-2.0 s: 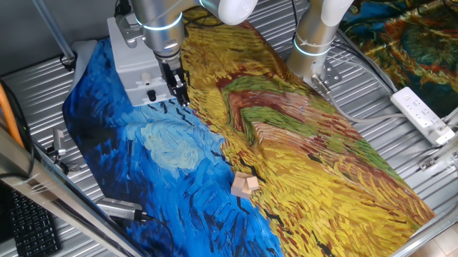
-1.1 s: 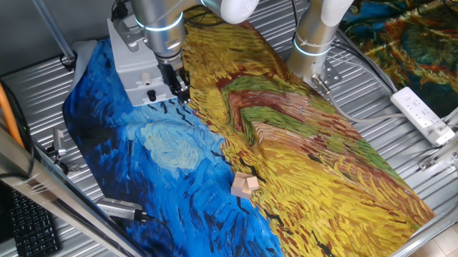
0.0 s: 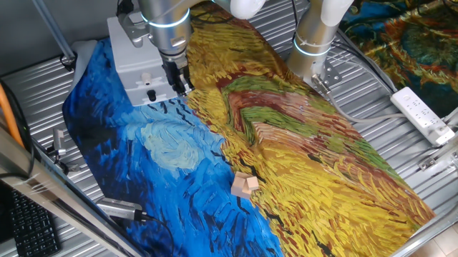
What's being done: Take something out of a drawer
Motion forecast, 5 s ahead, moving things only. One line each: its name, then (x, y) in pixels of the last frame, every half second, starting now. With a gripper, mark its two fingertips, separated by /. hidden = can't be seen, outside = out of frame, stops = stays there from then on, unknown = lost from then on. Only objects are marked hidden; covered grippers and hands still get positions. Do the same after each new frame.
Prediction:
gripper: (181, 95)/(181, 95) (178, 96)/(178, 96) (177, 96)/(177, 96) (168, 93)/(168, 93) (168, 94)/(168, 94) (167, 94)/(167, 94) (168, 94)/(168, 94) (162, 96)/(162, 96) (154, 98)/(154, 98) (150, 99)/(150, 99) (149, 99)/(149, 99)

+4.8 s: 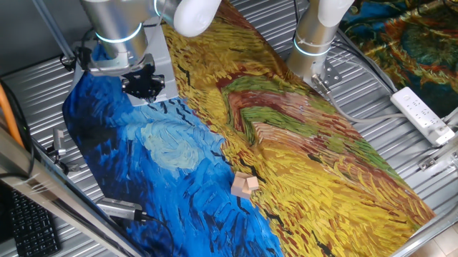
gripper: (149, 99)/(149, 99) (150, 98)/(146, 100) (154, 90)/(140, 96) (154, 85)/(136, 91) (155, 84)/(137, 89) (158, 81)/(140, 86) (156, 80)/(138, 85) (156, 79)/(138, 84) (155, 79)/(140, 83) (154, 80)/(142, 83) (151, 81)/(144, 83)

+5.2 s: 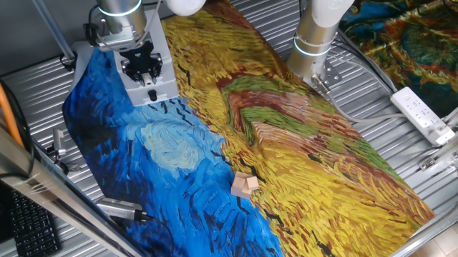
grey plastic drawer with white knob: (143, 71) (143, 71) (143, 71) (142, 74) (141, 76) (141, 78) (140, 80) (140, 82) (140, 85) (140, 88) (140, 90)
gripper: (151, 81)/(144, 82) (151, 81)/(144, 83) (151, 81)/(144, 83) (149, 83)/(142, 85) (149, 85)/(142, 87) (148, 88)/(141, 90) (148, 91)/(141, 93) (148, 94)/(140, 95) (147, 97)/(140, 99) (147, 102)/(139, 103) (147, 104)/(139, 106)

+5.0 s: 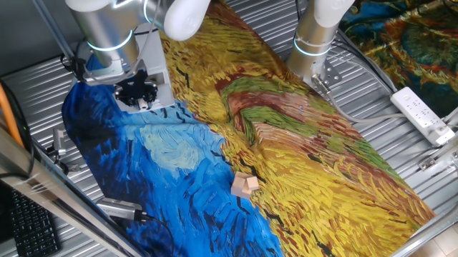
grey plastic drawer with white knob: (140, 90) (140, 92) (140, 94) (140, 97) (140, 100) (140, 102) (140, 102) (140, 103) (140, 105) (140, 106) (140, 108)
gripper: (147, 105)/(139, 107) (146, 108)/(139, 110) (147, 112)/(139, 113) (146, 115)/(138, 117) (147, 119)/(139, 120) (146, 121)/(139, 122) (146, 122)/(138, 124) (146, 124)/(138, 126) (146, 127)/(138, 129) (146, 131)/(138, 132) (145, 133)/(138, 135)

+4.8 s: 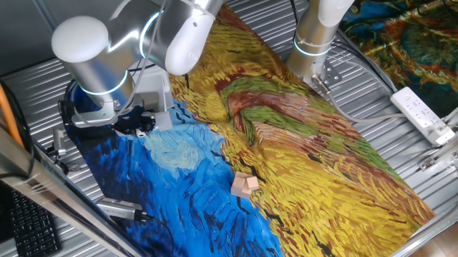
gripper: (145, 132)/(137, 133) (146, 134)/(138, 136) (146, 135)/(139, 136) (146, 135)/(138, 136) (147, 135)/(139, 136) (150, 134)/(135, 136) (152, 133)/(133, 135) (152, 133)/(133, 135) (152, 133)/(133, 135) (152, 133)/(133, 135) (151, 118)/(131, 119)

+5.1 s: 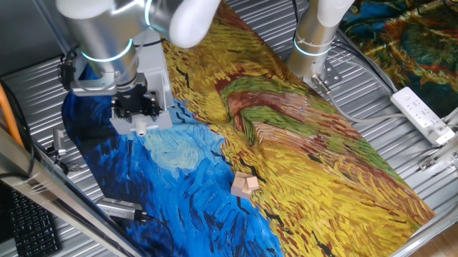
gripper: (152, 118)/(131, 119) (151, 119)/(130, 120) (150, 109)/(130, 108) (144, 94)/(131, 90) (142, 88)/(131, 82) (141, 88)/(131, 82) (143, 83)/(133, 76) (143, 82)/(134, 75) (140, 81)/(131, 76) stops

